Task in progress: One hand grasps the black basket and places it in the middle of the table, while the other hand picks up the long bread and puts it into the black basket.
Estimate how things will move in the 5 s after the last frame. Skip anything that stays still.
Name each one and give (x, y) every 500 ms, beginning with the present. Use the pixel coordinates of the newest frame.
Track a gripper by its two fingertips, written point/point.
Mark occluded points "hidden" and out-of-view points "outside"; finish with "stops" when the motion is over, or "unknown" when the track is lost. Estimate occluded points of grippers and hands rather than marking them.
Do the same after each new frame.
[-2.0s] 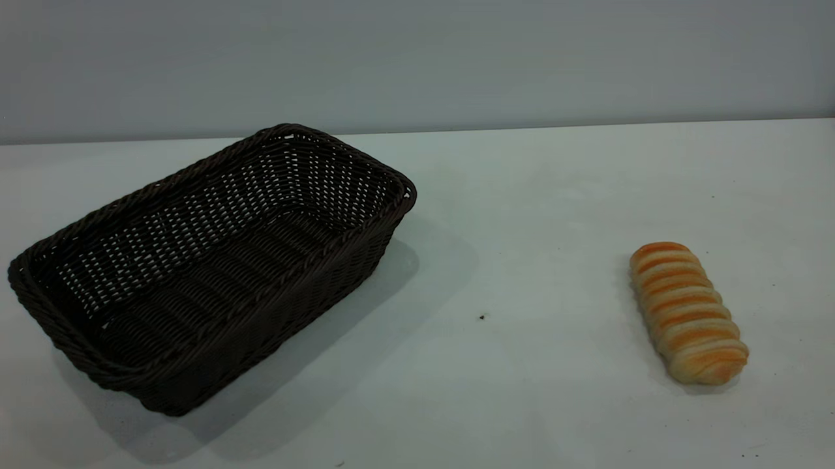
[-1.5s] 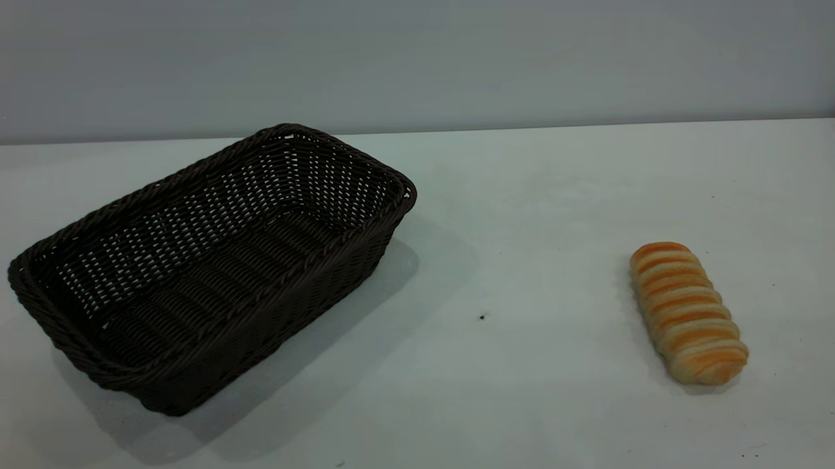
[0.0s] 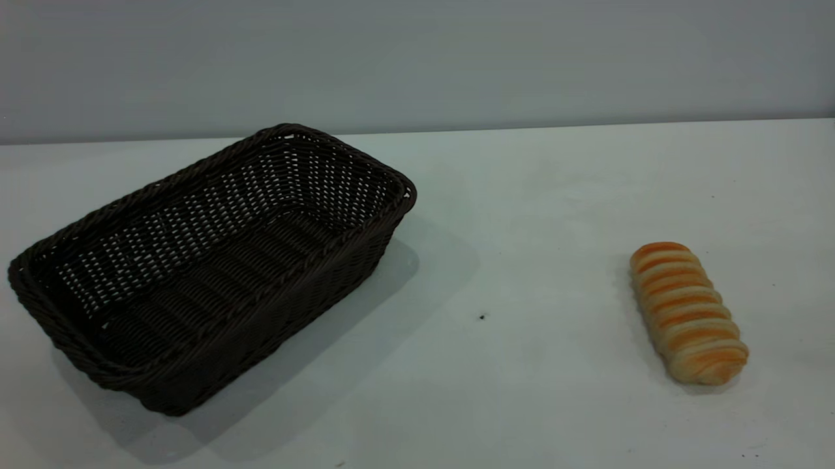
black wicker basket: (213, 267) (213, 267) (213, 267) (213, 267) (240, 258) (280, 244) (320, 229) (350, 231) (358, 247) (361, 255) (363, 263)
robot's left gripper: outside outside outside outside/(71, 284) (83, 370)/(143, 339) (136, 333)/(151, 324) (160, 217)/(174, 212) (227, 251)/(240, 248) (226, 259)/(248, 252) (185, 247)/(230, 239) (104, 137)/(156, 134)

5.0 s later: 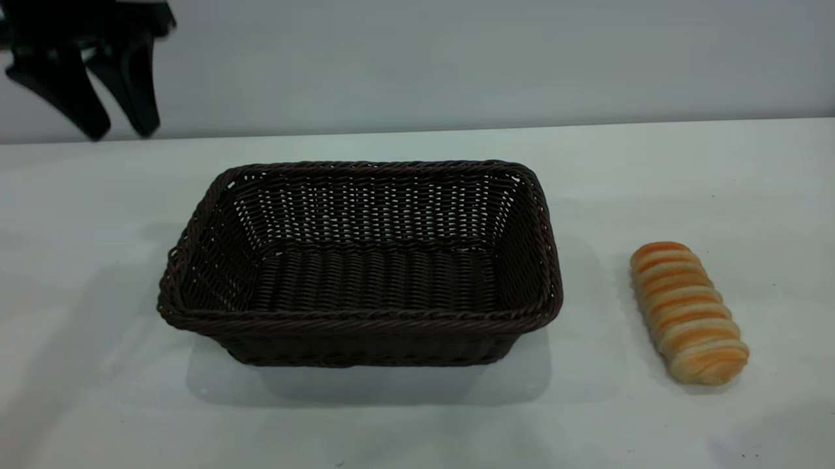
long ridged bread: (688, 313) (688, 313) (689, 314) (597, 130) (457, 242) (454, 269) (470, 266) stops
robot's left gripper: (104, 127)/(156, 124) (64, 15)/(120, 6) outside outside outside outside outside outside outside outside outside
robot's right gripper: outside (711, 235)/(756, 234) (692, 338)/(726, 335) (637, 140)/(641, 140) (428, 169)/(443, 169) (494, 164)/(531, 163) outside outside outside outside outside

